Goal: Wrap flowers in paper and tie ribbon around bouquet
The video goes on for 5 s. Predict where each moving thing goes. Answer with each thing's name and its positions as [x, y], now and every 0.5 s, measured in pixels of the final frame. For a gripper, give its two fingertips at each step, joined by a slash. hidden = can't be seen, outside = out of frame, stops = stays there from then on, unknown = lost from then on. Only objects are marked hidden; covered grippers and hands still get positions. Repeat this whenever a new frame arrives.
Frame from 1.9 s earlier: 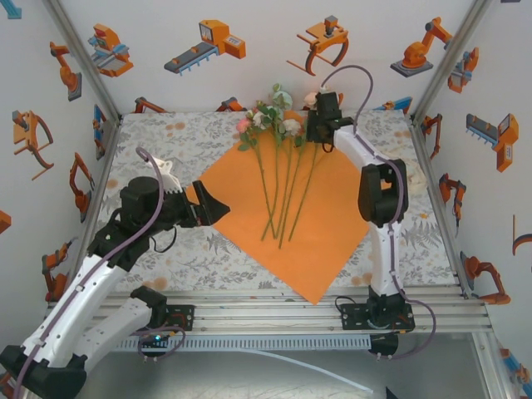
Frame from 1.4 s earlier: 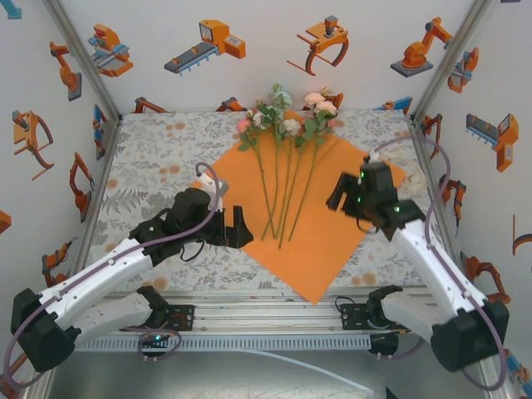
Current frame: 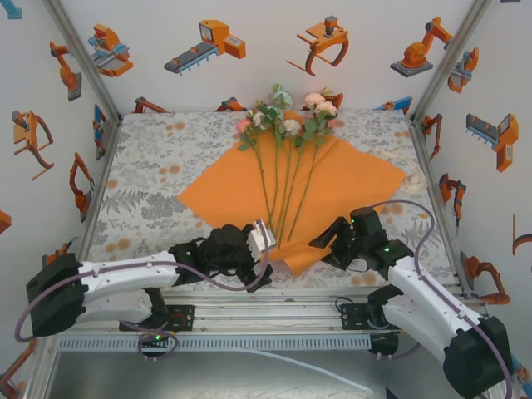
robot's left gripper: [264, 242]/[277, 269] [277, 235]/[285, 250] [283, 223]/[284, 225] [282, 223]/[284, 225] [272, 209]/[281, 217] [272, 212]/[284, 219] [273, 221]/[279, 223] [271, 218]/[278, 220] [254, 223]/[261, 226] [244, 224]/[251, 226] [208, 197]/[218, 195]
robot's right gripper: [320, 235]/[330, 248] [321, 215]/[340, 230] [317, 221]/[341, 204] [309, 216]/[329, 200] [311, 203]/[320, 198] [313, 191]/[323, 189] [317, 179]/[331, 182] [304, 219]/[315, 225] [318, 217]/[328, 224] [350, 221]/[359, 230] [322, 202]/[334, 208]

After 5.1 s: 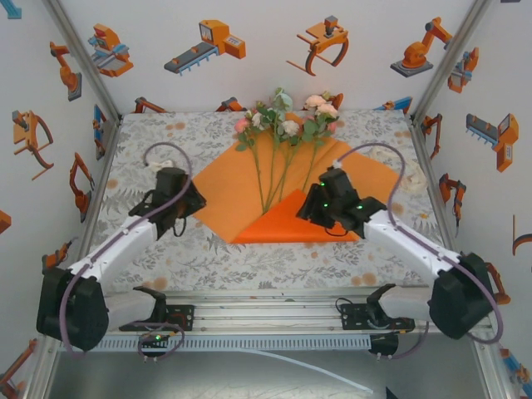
orange wrapping paper: [290, 189] [290, 189] [295, 188] [298, 188] [302, 187] [310, 185] [315, 183] [313, 184] [300, 195] [288, 200] [279, 203]
pink rose stem: [254, 159] [254, 159] [257, 162] [258, 164] [258, 163] [258, 163] [258, 162] [258, 164] [247, 168] [244, 172] [244, 172]
pale green flower stem: [274, 145] [274, 145] [277, 147] [278, 149] [278, 148] [278, 148] [279, 148] [281, 150] [273, 159] stops
cream rose stem: [285, 166] [285, 166] [289, 167] [292, 168] [291, 168] [291, 167] [290, 167] [292, 169] [280, 177] stops
robot's left gripper: [183, 194]/[194, 188] [169, 200]/[180, 187] [207, 205]/[217, 193] [209, 209]/[222, 199] [223, 208]/[224, 207] [243, 180]/[243, 180] [264, 179]/[264, 179] [251, 181]/[251, 181] [234, 180]/[234, 180] [201, 191]/[219, 191] [239, 232]/[258, 236]
robot's right gripper: [304, 202]/[315, 207] [285, 218]/[297, 222] [290, 221]/[302, 225] [297, 219]/[307, 223] [306, 229]/[308, 229] [301, 228]/[303, 229] [300, 228]/[305, 229] [294, 218]/[299, 219] [291, 222]/[297, 224] [300, 209]/[327, 215] [310, 234]/[330, 237]

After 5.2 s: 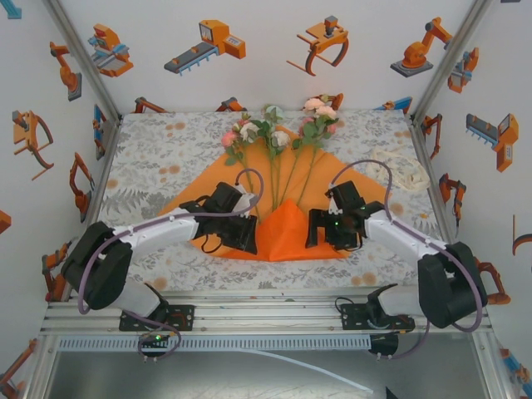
orange wrapping paper: [275, 204] [274, 204] [274, 203] [274, 202] [274, 200] [274, 200] [275, 199] [277, 197] [277, 197] [278, 196] [284, 193]
robot's left gripper: [248, 235]/[258, 238] [249, 239]/[249, 239] [247, 235]/[247, 235] [237, 224]/[248, 224] [223, 226]/[240, 227] [206, 226]/[222, 223] [165, 238]/[177, 217] [192, 228]/[200, 211] [190, 237]/[199, 222] [195, 231]/[198, 228] [219, 202]/[219, 202]
robot's right gripper: [308, 233]/[333, 236] [306, 231]/[315, 232] [319, 227]/[319, 227] [312, 217]/[325, 218] [309, 208]/[324, 211] [276, 223]/[287, 228] [280, 224]/[290, 228] [265, 230]/[273, 233] [261, 230]/[270, 233] [263, 238]/[266, 239] [260, 236]/[267, 239]

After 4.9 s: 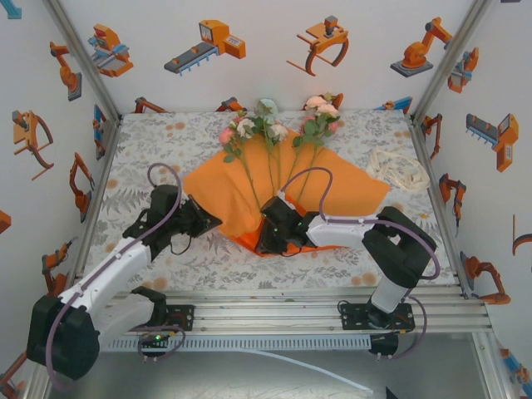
orange wrapping paper: [282, 193] [295, 192] [303, 194] stops
robot's left gripper: [210, 210]/[210, 210] [244, 193]/[244, 193] [268, 189]/[268, 189] [264, 182]/[278, 180] [228, 184]/[239, 181] [244, 184]/[251, 183] [242, 170]/[247, 168] [228, 153]/[231, 152] [261, 175]/[267, 174] [286, 221]/[291, 221] [288, 226]/[294, 227]
robot's right gripper: [259, 237]/[266, 239] [275, 232]/[282, 234] [264, 228]/[281, 228] [284, 228]/[284, 228] [285, 232]/[289, 233] [288, 218]/[296, 221] [271, 224]/[276, 225] [276, 235]/[281, 237] [309, 214]/[315, 217] [309, 225]/[315, 228] [345, 197]/[360, 207]

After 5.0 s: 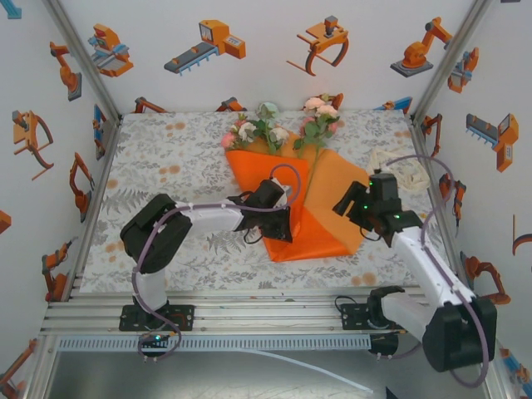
orange wrapping paper: [306, 196] [306, 196] [306, 196] [306, 196] [306, 196] [306, 196] [305, 196] [302, 195] [300, 194] [293, 192] [286, 193]
robot's left gripper: [288, 226]/[294, 227] [314, 229]/[320, 233] [323, 237]/[327, 240] [325, 237]/[328, 239] [325, 233]/[328, 236] [325, 234]/[328, 236] [325, 233]/[328, 236] [325, 233]/[329, 236] [320, 217]/[326, 221] [287, 219]/[293, 221] [289, 224]/[293, 225]
robot's right gripper: [343, 198]/[358, 207] [377, 207]/[395, 219] [372, 196]/[388, 207] [359, 193]/[373, 206] [347, 210]/[358, 225] [352, 209]/[363, 225] [360, 220]/[366, 229] [357, 215]/[357, 215] [354, 211]/[354, 211] [337, 197]/[337, 198] [297, 194]/[305, 197]

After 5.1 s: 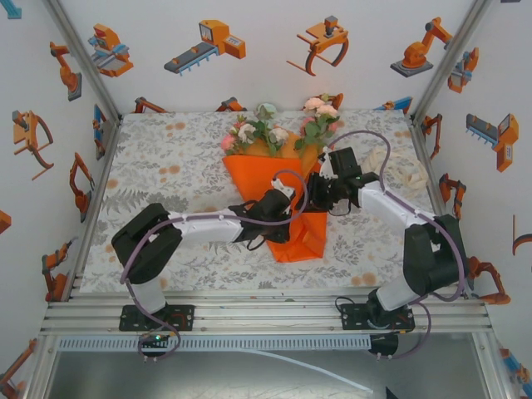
robot's left gripper: [286, 223]/[292, 224] [268, 188]/[278, 185] [296, 173]/[306, 171] [303, 173]/[309, 171] [292, 169]/[301, 168] [294, 171]/[298, 171] [284, 179]/[284, 179] [275, 178]/[275, 178] [274, 182]/[274, 182] [267, 188]/[273, 185] [280, 157]/[286, 156]
robot's right gripper: [298, 195]/[304, 197] [299, 201]/[301, 201] [300, 201]/[301, 202] [303, 202]/[305, 202] [300, 204]/[302, 205] [298, 203]/[301, 204] [302, 216]/[307, 218] [298, 243]/[302, 244] [299, 213]/[304, 215] [297, 228]/[301, 229] [296, 230]/[300, 231]

